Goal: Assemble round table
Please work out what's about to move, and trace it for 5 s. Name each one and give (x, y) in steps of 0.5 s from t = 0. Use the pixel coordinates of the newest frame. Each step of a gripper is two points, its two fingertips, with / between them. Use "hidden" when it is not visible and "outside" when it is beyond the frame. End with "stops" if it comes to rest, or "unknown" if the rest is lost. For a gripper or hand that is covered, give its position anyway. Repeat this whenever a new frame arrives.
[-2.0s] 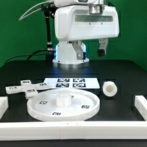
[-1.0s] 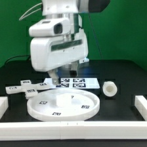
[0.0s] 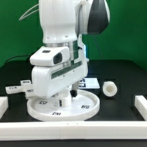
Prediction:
white round tabletop: (63, 105) (63, 105) (63, 105) (64, 105) (81, 110) (89, 111) (95, 111) (100, 110) stops
gripper: (59, 106)/(72, 98) (57, 107)/(70, 98) (59, 105)/(68, 100) (60, 105)/(68, 100) (75, 110)/(84, 105) (91, 112)/(100, 106) (96, 112)/(105, 106) (93, 113)/(107, 104) (98, 92)/(115, 86) (104, 90)/(123, 85) (96, 90)/(119, 87)

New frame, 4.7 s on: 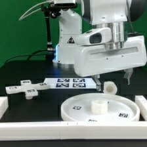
gripper: (103, 90)/(124, 86) (94, 89)/(118, 87) (96, 88)/(120, 87) (99, 89)/(122, 88) (99, 88)/(121, 88) (99, 89)/(121, 89) (98, 91)/(120, 92) (99, 92)/(120, 93) (104, 92)/(118, 92) (106, 89)/(120, 89) (107, 81)/(122, 81)

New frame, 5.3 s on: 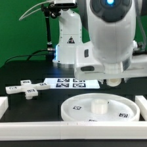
white cylindrical table leg: (114, 80) (115, 75) (113, 73) (108, 75) (101, 79) (101, 82) (102, 84) (101, 86) (100, 87) (98, 88) (98, 88)
gripper: (107, 82)/(122, 81) (108, 73)/(124, 71) (105, 74)/(122, 72) (103, 71)/(121, 69) (93, 71)/(110, 69) (92, 73)/(109, 71) (94, 76)/(111, 75) (93, 79)/(110, 78) (93, 81)/(110, 79) (88, 81)/(114, 79) (81, 77)/(108, 75)

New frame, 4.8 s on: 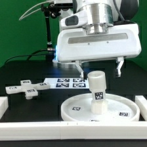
white cylindrical table leg: (98, 88) (98, 88) (97, 88) (96, 88) (96, 88) (96, 88) (97, 88) (98, 88) (103, 87) (107, 87) (107, 88)
gripper: (87, 79)/(114, 77) (74, 75)/(101, 73) (79, 75)/(107, 71) (82, 77)/(110, 72) (80, 84)/(106, 80) (84, 83)/(105, 80) (88, 82)/(104, 80) (88, 83)/(105, 81) (94, 82)/(104, 83) (96, 82)/(103, 83) (96, 81)/(99, 84)

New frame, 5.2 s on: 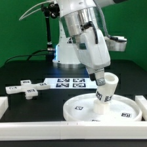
white cylindrical table leg: (107, 89) (108, 89) (109, 89) stops
gripper: (94, 81)/(101, 85) (91, 82)/(105, 84) (89, 82)/(112, 80) (96, 78)/(124, 73) (92, 80)/(120, 74) (97, 82)/(119, 75) (101, 78)/(118, 71) (109, 75)/(111, 70) (110, 75)/(103, 71) (121, 78)/(104, 75) (121, 81)/(104, 78)

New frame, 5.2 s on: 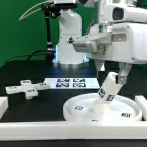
white cylindrical table leg: (110, 88) (110, 88) (110, 88) (107, 88) (101, 89) (95, 89) (99, 88) (102, 88) (102, 88) (102, 87) (103, 87)
gripper: (119, 83)/(103, 79) (121, 85)/(106, 80) (122, 87)/(107, 82) (119, 89)/(108, 84) (102, 87)/(93, 81) (96, 87)/(89, 82) (103, 85)/(98, 80) (105, 85)/(100, 80) (101, 85)/(103, 80) (100, 87)/(110, 84) (100, 87)/(113, 84)

